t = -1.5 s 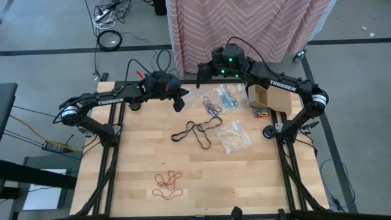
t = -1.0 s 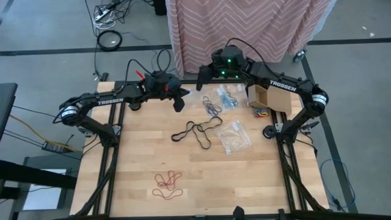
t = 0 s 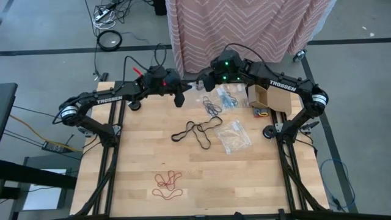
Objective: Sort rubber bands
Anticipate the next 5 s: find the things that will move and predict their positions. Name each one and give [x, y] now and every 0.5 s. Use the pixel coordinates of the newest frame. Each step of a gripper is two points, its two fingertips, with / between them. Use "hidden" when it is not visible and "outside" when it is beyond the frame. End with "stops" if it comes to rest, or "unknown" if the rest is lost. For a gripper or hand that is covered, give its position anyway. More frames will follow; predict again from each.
clear plastic zip bag: [195, 94] [195, 95] [195, 96] [195, 97] [195, 98] [195, 98] [194, 100] [190, 107] [192, 103] stops
black rubber band: [198, 82] [199, 85] [201, 88] [202, 91] [202, 96] [202, 97] [195, 98] [193, 106] [198, 105] [202, 105] [203, 104]
robot's left gripper: [191, 87]/[191, 87] [190, 90]/[190, 90] [192, 93]/[192, 93] [191, 92]/[191, 92] [190, 93]/[190, 93] [192, 91]/[192, 91] [195, 92]/[195, 92] [192, 97]/[192, 97] stops
robot's right gripper: [203, 79]/[203, 79] [201, 80]/[201, 80] [201, 81]/[201, 81] [204, 89]/[204, 89] [202, 91]/[202, 91] [202, 95]/[202, 95] [201, 94]/[201, 94] [192, 101]/[192, 100] [191, 103]/[192, 99] [195, 101]/[195, 101] [197, 96]/[197, 96]

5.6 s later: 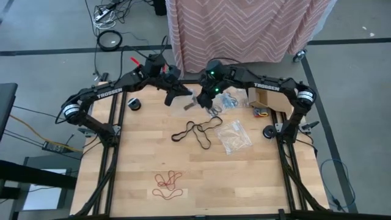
clear plastic zip bag: [186, 103] [184, 110] [182, 111] [180, 114] [181, 113] [185, 113] [189, 103] [188, 102] [173, 105] [168, 112] [166, 110]
black rubber band: [191, 104] [194, 110] [191, 111] [189, 113] [192, 112] [196, 115] [199, 107] [189, 106] [172, 109] [166, 116] [164, 115]
robot's left gripper: [192, 94]/[192, 94] [188, 97]/[188, 97] [189, 102]/[189, 102] [189, 105]/[189, 105] [189, 102]/[189, 102] [188, 100]/[188, 100] [191, 94]/[191, 94] [184, 90]/[184, 90] [171, 103]/[171, 103] [167, 103]/[167, 103] [166, 103]/[166, 103]
robot's right gripper: [195, 101]/[195, 101] [188, 108]/[188, 108] [187, 109]/[187, 104] [183, 111]/[183, 105] [187, 110]/[187, 105] [193, 105]/[194, 99] [199, 99]/[200, 94] [206, 95]/[208, 89] [204, 118]/[206, 112] [203, 126]/[204, 120] [199, 126]/[199, 119]

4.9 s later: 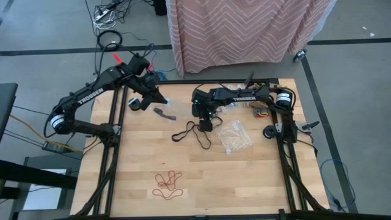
clear plastic zip bag: [166, 110] [165, 111] [165, 111] [165, 111] [165, 111] [165, 111] [165, 111] [165, 111] [173, 100] [182, 89] [189, 88]
black rubber band: [164, 114] [162, 116] [162, 116] [162, 116] [162, 116] [162, 116] [162, 116] [162, 116] [170, 105] [178, 94] [186, 94]
black rubber band: [210, 124] [210, 124] [210, 124] [210, 123] [209, 123] [209, 123] [209, 123] [210, 123] [206, 103] [202, 83] [200, 71]
robot's left gripper: [166, 103]/[166, 103] [165, 104]/[165, 104] [165, 104]/[165, 104] [165, 104]/[165, 104] [165, 104]/[165, 104] [165, 104]/[165, 104] [165, 104]/[165, 104] [165, 104]/[165, 104] [165, 104]/[165, 104] [172, 85]/[172, 85] [187, 86]/[187, 86]
robot's right gripper: [200, 126]/[200, 119] [199, 126]/[199, 124] [201, 126]/[201, 123] [198, 122]/[198, 122] [198, 123]/[198, 121] [201, 126]/[200, 122] [198, 123]/[197, 120] [200, 125]/[200, 123] [194, 117]/[194, 117] [201, 82]/[201, 82] [204, 59]/[204, 59]

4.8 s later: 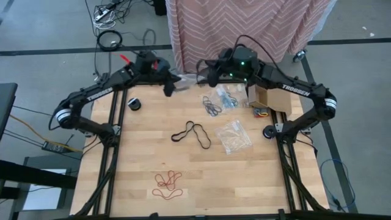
clear plastic zip bag: [187, 82] [191, 95] [192, 96] [191, 96] [191, 96] [190, 98] [186, 106] [186, 106] [187, 101] [183, 108] [180, 116]
black rubber band: [183, 88] [190, 102] [191, 103] [191, 103] [190, 104] [189, 107] [186, 114] [185, 112] [188, 104] [181, 112] [173, 120]
black rubber band: [200, 71] [200, 71] [201, 72] [201, 77] [201, 83] [201, 90] [199, 99] [195, 104] [192, 104] [190, 109] [188, 114]
robot's left gripper: [180, 79]/[180, 79] [191, 86]/[191, 86] [191, 87]/[191, 87] [193, 85]/[193, 85] [192, 85]/[192, 85] [192, 89]/[192, 89] [192, 91]/[192, 91] [188, 98]/[188, 98] [188, 97]/[188, 97] [188, 98]/[188, 98] [188, 101]/[188, 101]
robot's right gripper: [206, 62]/[206, 62] [204, 61]/[204, 61] [204, 62]/[204, 62] [202, 62]/[202, 62] [204, 80]/[204, 80] [205, 85]/[205, 85] [201, 93]/[201, 93] [192, 100]/[192, 100] [191, 103]/[191, 103] [190, 104]/[190, 104] [187, 112]/[186, 108]

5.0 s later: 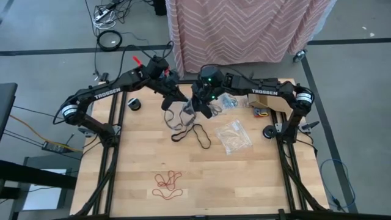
clear plastic zip bag: [180, 116] [181, 113] [183, 111] [181, 103] [175, 87] [163, 86] [155, 93] [154, 98] [159, 100] [172, 99] [185, 97]
black rubber band: [173, 120] [177, 117] [180, 114] [180, 105] [176, 88] [161, 91] [149, 101] [149, 105] [156, 106] [169, 105] [183, 103]
black rubber band: [188, 114] [187, 113] [186, 111] [183, 103] [178, 87] [167, 84] [161, 90] [161, 95] [168, 98] [181, 97] [194, 95]
black rubber band: [202, 137] [202, 137] [202, 137] [202, 137] [202, 137] [202, 137] [202, 137] [202, 137] [204, 127] [208, 103] [211, 79]
robot's left gripper: [188, 101]/[188, 101] [192, 111]/[192, 111] [189, 107]/[189, 107] [189, 104]/[189, 104] [178, 72]/[179, 72] [159, 86]/[159, 86] [150, 87]/[150, 87] [152, 92]/[152, 92] [154, 90]/[154, 90] [165, 86]/[165, 86] [184, 89]/[184, 89]
robot's right gripper: [187, 112]/[186, 108] [186, 112]/[185, 106] [190, 113]/[190, 108] [193, 107]/[192, 101] [203, 93]/[203, 87] [197, 126]/[197, 120] [197, 128]/[198, 123] [198, 128]/[199, 124] [201, 122]/[201, 122] [209, 82]/[209, 82] [211, 69]/[211, 69]

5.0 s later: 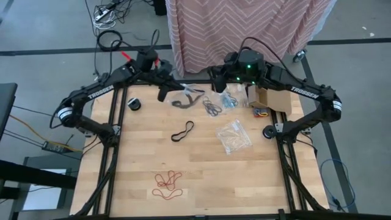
clear plastic zip bag: [185, 97] [190, 97] [193, 96] [194, 95] [195, 93] [192, 95] [190, 99] [189, 113] [190, 116] [193, 110] [192, 101]
black rubber band: [183, 103] [188, 103] [191, 103] [192, 101] [193, 100] [189, 100] [186, 103] [186, 116] [189, 119] [192, 113] [190, 105]
black rubber band: [194, 95] [198, 95] [201, 94] [201, 93] [201, 92] [197, 95] [193, 101] [191, 115] [192, 118] [195, 112] [195, 103]
black rubber band: [211, 79] [208, 78] [206, 78] [205, 83] [205, 87] [201, 94] [197, 102] [193, 112] [194, 114] [196, 109] [199, 101]
robot's left gripper: [184, 89]/[184, 89] [190, 92]/[190, 92] [193, 90]/[193, 90] [194, 90]/[194, 90] [196, 85]/[196, 85] [193, 83]/[193, 83] [195, 90]/[195, 90] [194, 101]/[194, 101] [195, 104]/[195, 104] [192, 99]/[192, 99] [191, 96]/[191, 96]
robot's right gripper: [211, 69]/[211, 69] [210, 65]/[210, 65] [210, 66]/[210, 66] [209, 65]/[209, 65] [207, 77]/[207, 77] [206, 87]/[206, 87] [195, 100]/[195, 100] [191, 110]/[191, 104] [194, 111]/[194, 106] [197, 103]/[197, 97] [206, 87]/[207, 81]

